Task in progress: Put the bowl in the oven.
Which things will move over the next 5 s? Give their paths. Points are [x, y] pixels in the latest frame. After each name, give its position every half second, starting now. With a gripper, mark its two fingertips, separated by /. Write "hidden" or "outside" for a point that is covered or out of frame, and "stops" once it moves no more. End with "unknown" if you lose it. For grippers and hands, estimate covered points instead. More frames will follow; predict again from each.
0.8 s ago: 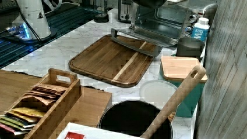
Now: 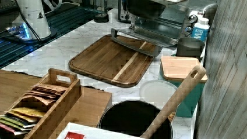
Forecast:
black bowl: [146, 9] [146, 12] [146, 15] [152, 16] [164, 16] [164, 17] [164, 19] [162, 22] stops
robot gripper: [132, 8]/[134, 7] [132, 13]/[135, 11] [133, 17]/[136, 16] [140, 18]/[143, 17] [152, 17]/[154, 15] [152, 18]/[154, 17] [152, 20]/[155, 18] [150, 23]/[152, 22] [150, 25]/[156, 19] [151, 26]/[162, 14] [150, 28]/[164, 12]

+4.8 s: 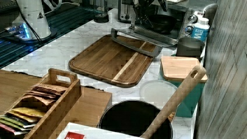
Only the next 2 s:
robot gripper: [152, 27]/[166, 11] [148, 29]/[163, 14] [145, 30]/[160, 18] [144, 31]/[159, 19] [144, 32]/[159, 20]

